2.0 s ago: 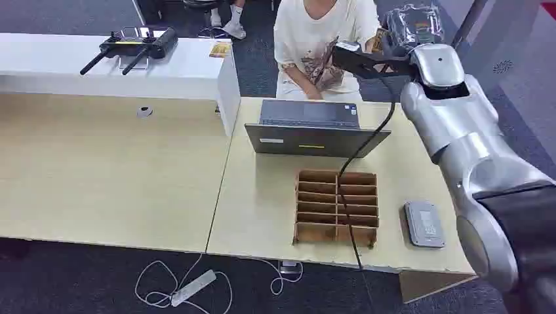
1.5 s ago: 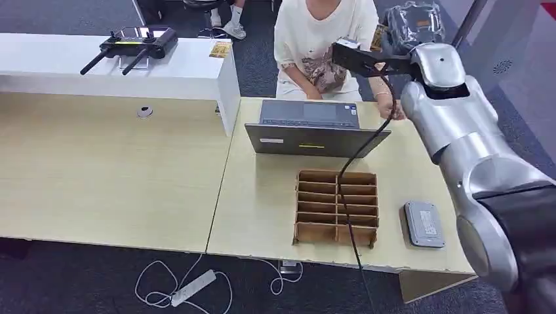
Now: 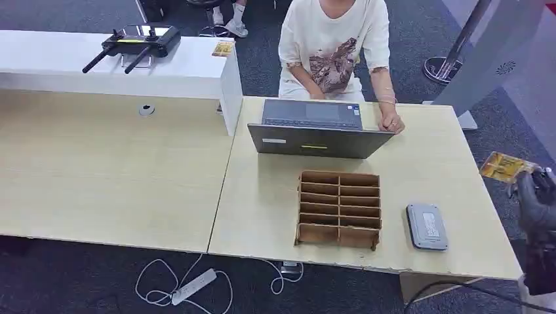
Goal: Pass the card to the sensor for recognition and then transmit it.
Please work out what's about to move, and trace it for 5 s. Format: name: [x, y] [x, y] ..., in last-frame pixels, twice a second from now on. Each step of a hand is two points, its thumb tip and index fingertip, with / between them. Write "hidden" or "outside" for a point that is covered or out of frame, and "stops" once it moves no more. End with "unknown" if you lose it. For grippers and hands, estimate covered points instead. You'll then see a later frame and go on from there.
yellow printed card: [506, 168] [492, 220] [479, 215] [464, 215] [449, 214] [444, 218] [442, 223] [441, 224] [436, 218] [431, 205] [426, 185]
robot hand: [522, 174]/[533, 169] [509, 221]/[520, 216] [496, 214]/[506, 208] [480, 214]/[487, 207] [464, 214]/[469, 206] [458, 218]/[464, 210] [455, 221]/[461, 214] [453, 221]/[458, 214] [448, 214]/[454, 207] [445, 201]/[450, 193] [442, 181]/[447, 172]

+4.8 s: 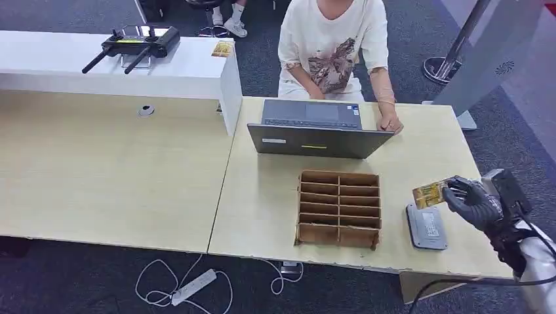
yellow printed card: [431, 194] [419, 171] [409, 150] [407, 133] [406, 79] [395, 49] [378, 51] [365, 52] [365, 54] [367, 54] [373, 54]
robot hand: [446, 191]/[451, 182] [436, 166]/[441, 157] [426, 145]/[432, 135] [425, 128]/[432, 118] [419, 75]/[427, 65] [402, 48]/[409, 37] [382, 49]/[386, 39] [366, 50]/[368, 40] [369, 52]/[373, 42] [370, 53]/[374, 43] [374, 56]/[382, 20]
human hand on the right: [382, 127]/[387, 131] [382, 126]/[387, 130] [382, 126]/[387, 130] [382, 126]/[387, 130] [382, 126]/[387, 130] [380, 126]/[386, 130] [378, 125]/[384, 130] [375, 116]/[381, 120] [364, 72]/[371, 72] [361, 59]/[370, 58] [363, 59]/[374, 60]

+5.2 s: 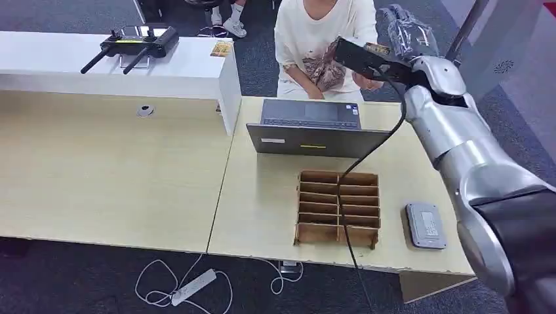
yellow printed card: [375, 54] [377, 58] [387, 101] [392, 108] [392, 113] [385, 117] [379, 120] [378, 121] [381, 121] [381, 121] [377, 121]
robot hand: [375, 57]/[385, 10] [388, 56]/[443, 2] [473, 83]/[520, 51] [485, 188]/[540, 143] [458, 235]/[528, 220] [444, 251]/[499, 218] [410, 255]/[448, 210] [375, 249]/[401, 200] [367, 253]/[387, 203] [363, 252]/[381, 202] [362, 252]/[379, 201]
human hand on the right: [364, 59]/[375, 61] [364, 57]/[374, 66] [372, 103]/[388, 103] [380, 111]/[395, 107] [382, 115]/[396, 110] [377, 118]/[393, 115] [372, 120]/[387, 118] [371, 121]/[385, 119] [374, 121]/[389, 119] [373, 121]/[387, 119] [370, 121]/[382, 120]

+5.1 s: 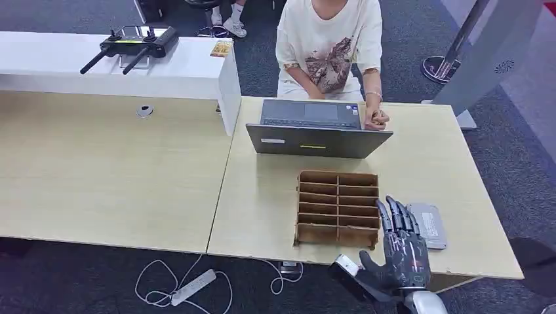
robot hand: [362, 252]/[379, 201] [361, 250]/[377, 200] [358, 247]/[373, 200] [357, 245]/[370, 198] [358, 245]/[370, 198] [360, 247]/[373, 200] [362, 249]/[375, 203] [364, 250]/[377, 205] [363, 250]/[376, 205] [357, 245]/[366, 203] [355, 240]/[362, 208]

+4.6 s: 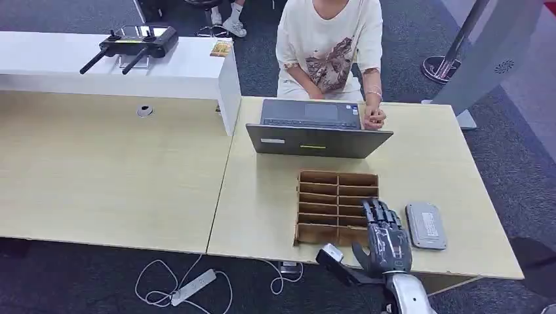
gold hotel card: [361, 229] [361, 229] [361, 230] [361, 230] [362, 232] [366, 231] [371, 226] [373, 223] [373, 219] [369, 213] [363, 193]
robot hand: [355, 244]/[364, 202] [355, 239]/[362, 210] [355, 234]/[359, 218] [356, 232]/[359, 223] [357, 232]/[361, 223] [361, 230]/[365, 222] [365, 225]/[369, 218] [367, 221]/[370, 213] [367, 219]/[371, 213] [362, 215]/[367, 209] [356, 201]/[361, 193]

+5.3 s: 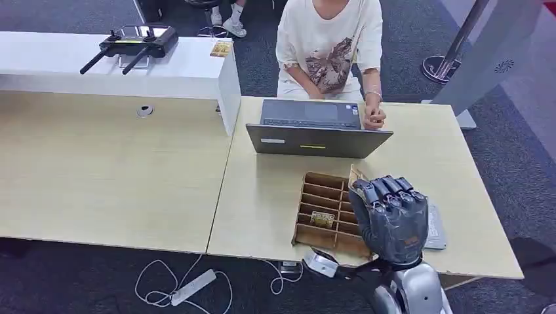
yellow printed card: [376, 121] [376, 121] hidden hidden [374, 121] hidden hidden hidden hidden [388, 119] [390, 122]
gold hotel card: [359, 180] [356, 146] [352, 115] [352, 79] [346, 58] [347, 59] [349, 59] [353, 60] [359, 58] [379, 87] [392, 111]
robot hand: [352, 193]/[357, 184] [350, 157]/[354, 149] [346, 119]/[350, 109] [343, 77]/[348, 67] [338, 61]/[342, 49] [341, 62]/[345, 51] [344, 62]/[348, 51] [348, 72]/[352, 28] [354, 57]/[388, 9] [400, 74]/[455, 36] [465, 159]/[504, 120]
human hand on the right: [368, 121]/[380, 121] [368, 121]/[380, 121] [368, 121]/[380, 121] [367, 121]/[378, 121] [363, 120]/[374, 121] [355, 83]/[365, 85] [346, 68]/[356, 67] [346, 67]/[357, 68] [356, 67]/[365, 71] [374, 91]/[384, 96] [384, 110]/[393, 116]

